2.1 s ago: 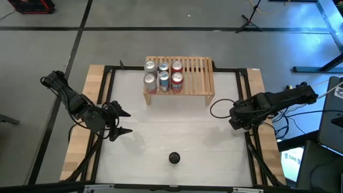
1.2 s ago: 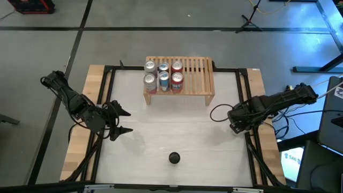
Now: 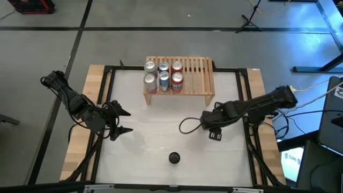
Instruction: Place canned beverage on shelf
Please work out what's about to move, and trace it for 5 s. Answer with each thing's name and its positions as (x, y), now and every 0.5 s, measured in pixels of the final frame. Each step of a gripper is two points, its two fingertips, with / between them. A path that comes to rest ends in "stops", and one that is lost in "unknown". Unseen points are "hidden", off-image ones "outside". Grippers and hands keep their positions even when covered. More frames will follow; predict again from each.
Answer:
robot's right gripper: (212, 127)/(213, 119) (210, 127)/(211, 119) (209, 124)/(209, 116) (207, 126)/(206, 115) (203, 127)/(203, 113) (209, 119)/(214, 106) (207, 121)/(214, 111) (204, 125)/(209, 113) (204, 126)/(209, 115) (203, 124)/(206, 116) (201, 107)/(205, 98)

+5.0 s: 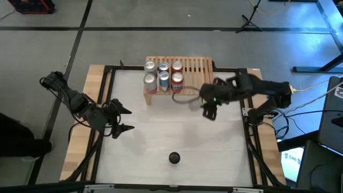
silver can with black lid: (198, 102) (196, 76) (194, 73) (193, 71) (191, 70) stops
robot's left gripper: (132, 114)/(134, 127) (133, 113)/(136, 126) (133, 111)/(136, 124) (133, 111)/(136, 124) (133, 111)/(136, 124) (133, 111)/(136, 124) (133, 111)/(136, 124) (136, 114)/(140, 127) (149, 134)/(151, 147) (158, 153)/(162, 166) (163, 156)/(168, 167)
robot's right gripper: (201, 107)/(205, 98) (199, 81)/(202, 73) (195, 75)/(198, 67) (195, 74)/(198, 67) (193, 75)/(197, 65) (191, 73)/(196, 62) (197, 83)/(201, 72) (187, 113)/(188, 99) (189, 142)/(188, 127) (189, 161)/(187, 146) (187, 155)/(188, 143)

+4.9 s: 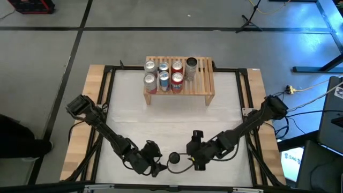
silver can with black lid: (174, 159) (174, 158) (174, 157) (175, 155) (174, 157) (176, 157) (176, 157) (176, 157) (176, 157) (176, 156) (178, 134)
robot's left gripper: (163, 156)/(168, 167) (164, 152)/(170, 162) (161, 150)/(168, 159) (162, 146)/(170, 154) (161, 149)/(168, 158) (162, 148)/(169, 157) (158, 149)/(165, 160) (156, 152)/(162, 163) (157, 151)/(163, 161) (156, 151)/(162, 163) (148, 141)/(152, 154)
robot's right gripper: (188, 158)/(187, 145) (179, 154)/(181, 142) (181, 157)/(182, 145) (179, 158)/(180, 146) (180, 158)/(181, 146) (183, 160)/(183, 148) (177, 160)/(177, 147) (173, 162)/(173, 149) (173, 161)/(173, 149) (173, 160)/(173, 150) (175, 143)/(176, 133)

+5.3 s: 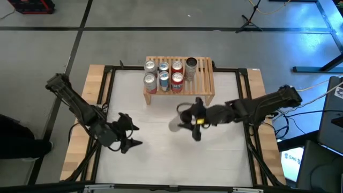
silver can with black lid: (180, 121) (197, 90) (194, 81) (190, 81) stops
robot's left gripper: (140, 130)/(143, 143) (133, 121)/(133, 136) (131, 112)/(131, 126) stops
robot's right gripper: (178, 125)/(179, 115) (188, 95)/(193, 86) (190, 83)/(194, 75) (186, 84)/(188, 76) (185, 82)/(188, 74) (185, 82)/(188, 73) (185, 82)/(188, 73) (186, 80)/(190, 71) stops

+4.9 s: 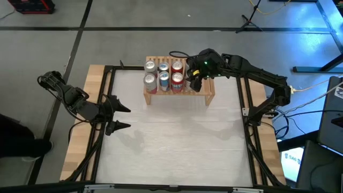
robot's left gripper: (131, 112)/(131, 125) (131, 112)/(131, 125) (131, 112)/(131, 126) (133, 110)/(133, 124) (139, 101)/(137, 116) (138, 96)/(136, 107) (130, 95)/(129, 100) (134, 101)/(133, 104) (135, 108)/(133, 112) (136, 107)/(135, 111) (137, 104)/(136, 108)
robot's right gripper: (186, 79)/(190, 70) (186, 80)/(191, 69) (186, 78)/(193, 65) (191, 75)/(196, 60) (191, 102)/(193, 88) (197, 98)/(197, 97) (204, 95)/(204, 95) (207, 101)/(207, 100) (206, 112)/(206, 112) (216, 107)/(216, 107) (216, 105)/(216, 105)

